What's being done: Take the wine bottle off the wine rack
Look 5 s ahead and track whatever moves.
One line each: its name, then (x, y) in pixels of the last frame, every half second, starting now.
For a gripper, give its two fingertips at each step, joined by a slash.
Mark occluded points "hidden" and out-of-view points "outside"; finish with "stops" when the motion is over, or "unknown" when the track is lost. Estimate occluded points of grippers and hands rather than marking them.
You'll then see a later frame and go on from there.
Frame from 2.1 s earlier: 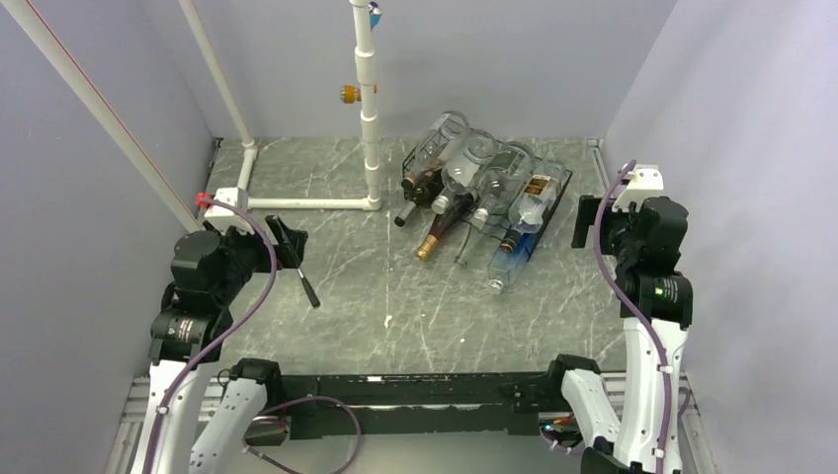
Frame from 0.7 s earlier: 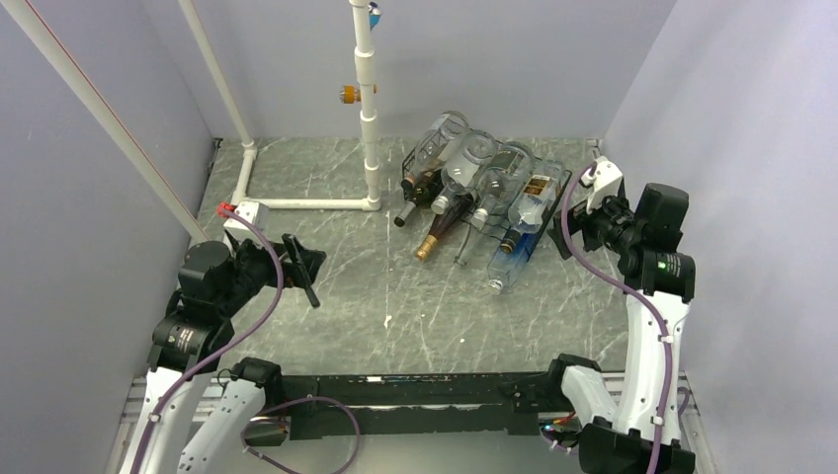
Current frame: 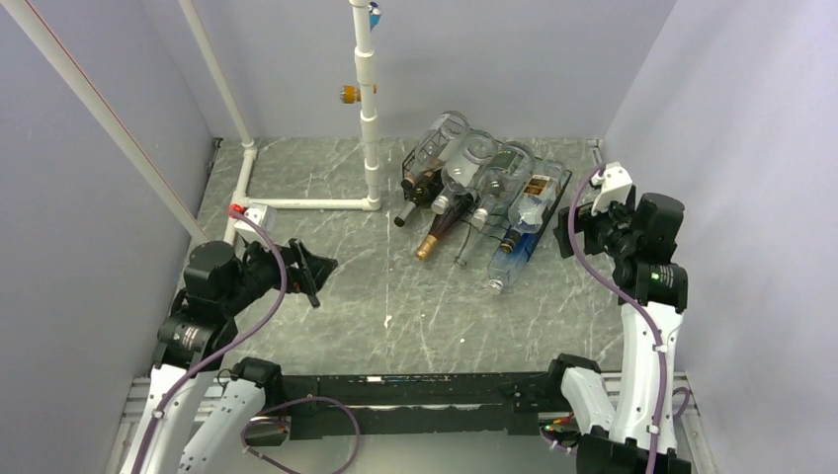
robot's left gripper: (303, 252)/(336, 260) (317, 246)/(348, 252) (324, 233)/(354, 239) (384, 206)/(420, 221) (407, 179)/(442, 198) (413, 165)/(447, 186) (413, 152)/(440, 172) (403, 158)/(425, 172) (409, 167)/(428, 179) stops
robot's right gripper: (555, 229)/(596, 214) (546, 236)/(585, 220) (546, 231)/(586, 217) (547, 237)/(585, 226) (537, 246)/(572, 230) stops

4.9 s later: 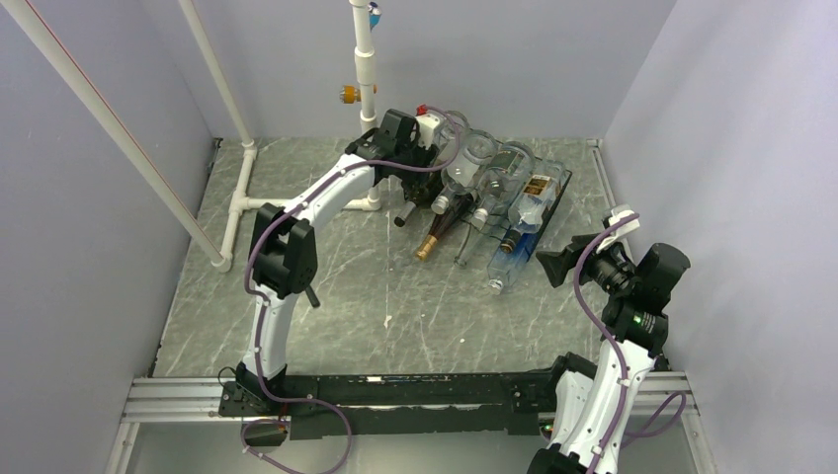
robot's left gripper: (412, 170)/(428, 180) (414, 170)/(429, 179) (415, 173)/(427, 180) (413, 175)/(426, 181) (412, 175)/(424, 180) (411, 175)/(423, 180) (412, 150)/(424, 154) (411, 146)/(422, 150) (407, 168)/(418, 172) (409, 177)/(419, 179) (412, 188)/(422, 188)

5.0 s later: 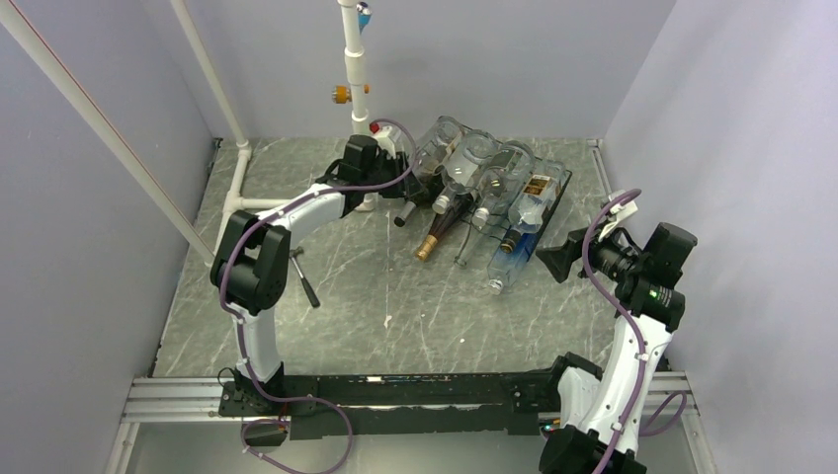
clear glass wine bottle: (432, 151) (431, 152) (430, 154) (429, 155) (429, 155) (429, 155) (429, 155) (429, 157) (426, 161) (422, 166) (420, 170)
robot's left gripper: (412, 188)/(422, 188) (413, 190)/(422, 188) (409, 195)/(417, 193) (408, 194)/(417, 193) (404, 190)/(417, 191) (403, 192)/(416, 193) (403, 193)/(414, 194) (402, 195)/(413, 196) (398, 200)/(409, 201) (395, 205)/(405, 206) (394, 208)/(404, 209)
robot's right gripper: (538, 250)/(569, 233) (536, 250)/(566, 233) (535, 251)/(565, 233) (533, 253)/(563, 234) (533, 253)/(562, 235) (532, 254)/(561, 235) (531, 254)/(561, 235) (531, 254)/(560, 235) (529, 255)/(558, 235) (514, 234)/(537, 210) (465, 172)/(486, 155)

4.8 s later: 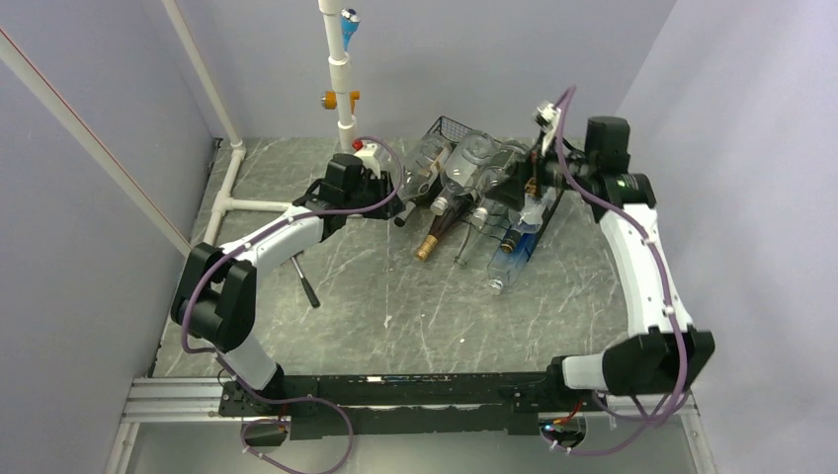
clear glass wine bottle: (420, 169) (419, 173) (416, 176) (415, 177) (413, 181) (408, 188) (404, 194) (401, 199) (397, 202) (392, 207) (383, 218)
robot's left gripper: (394, 207)/(404, 208) (393, 211)/(402, 212) (392, 214)/(402, 215) (392, 214)/(401, 215) (390, 216)/(399, 216) (385, 224)/(394, 225) (381, 232)/(391, 232) (380, 237)/(390, 237) (377, 238)/(387, 238) (372, 242)/(382, 242) (365, 256)/(375, 256)
robot's right gripper: (484, 192)/(504, 171) (433, 138)/(456, 132) (414, 134)/(438, 134) (408, 142)/(429, 141) (409, 144)/(427, 143) (402, 150)/(420, 147) (397, 156)/(415, 152) (394, 158)/(413, 156) (390, 158)/(408, 157) (384, 162)/(401, 160) (376, 176)/(394, 173)

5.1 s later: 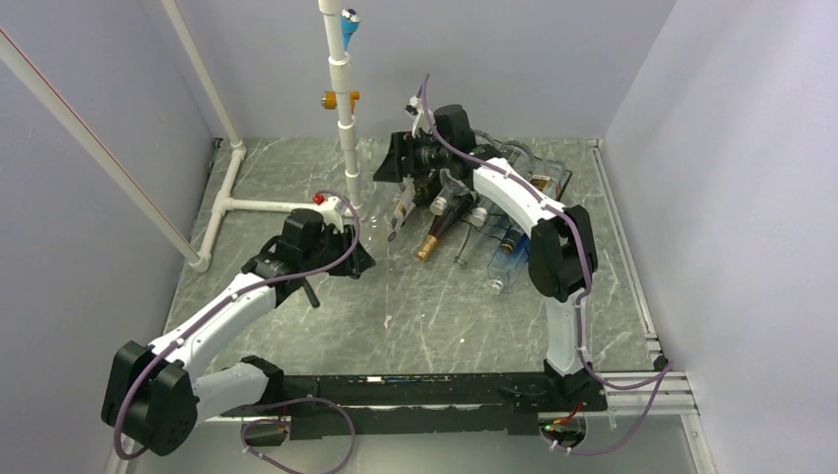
clear glass wine bottle: (380, 221) (371, 241) (365, 258) (363, 266) (362, 270) stops
robot's left gripper: (363, 260)/(373, 260) (353, 283)/(363, 282) (344, 300)/(354, 300) (339, 308)/(350, 307) (336, 312)/(347, 312) (336, 312)/(347, 311) (336, 309)/(347, 308) (335, 307)/(346, 307) (333, 304)/(344, 304) stops
robot's right gripper: (372, 179)/(389, 175) (363, 208)/(381, 204) (353, 228)/(373, 221) (349, 238)/(369, 230) (347, 248)/(369, 239) stops

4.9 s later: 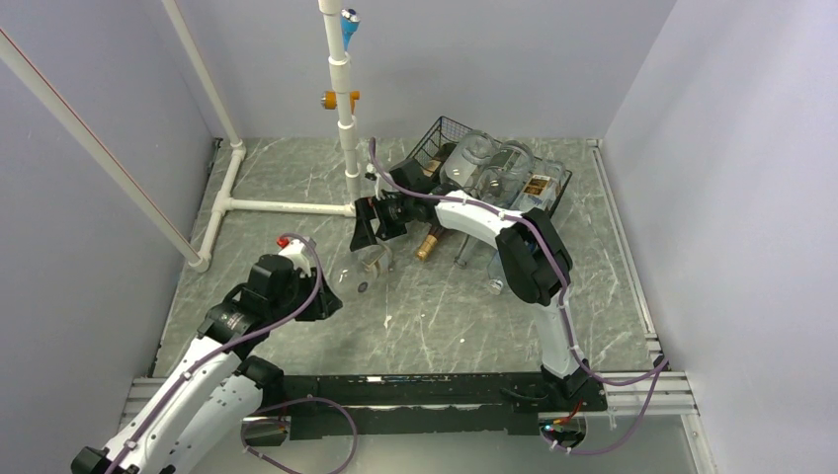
robot's left gripper: (329, 303)/(340, 302) (325, 307)/(336, 307) (317, 308)/(329, 308) (314, 296)/(327, 296) (320, 276)/(333, 278) (327, 259)/(339, 262) (333, 253)/(345, 257) (342, 248)/(359, 253) (347, 248)/(370, 256) (343, 248)/(371, 266) (351, 234)/(378, 255)
robot's right gripper: (351, 248)/(373, 242) (351, 249)/(374, 242) (352, 247)/(374, 239) (353, 239)/(374, 228) (355, 230)/(375, 215) (361, 223)/(380, 206) (369, 215)/(389, 199) (372, 213)/(392, 197) (374, 213)/(392, 197) (389, 211)/(402, 185) (452, 223)/(463, 188)

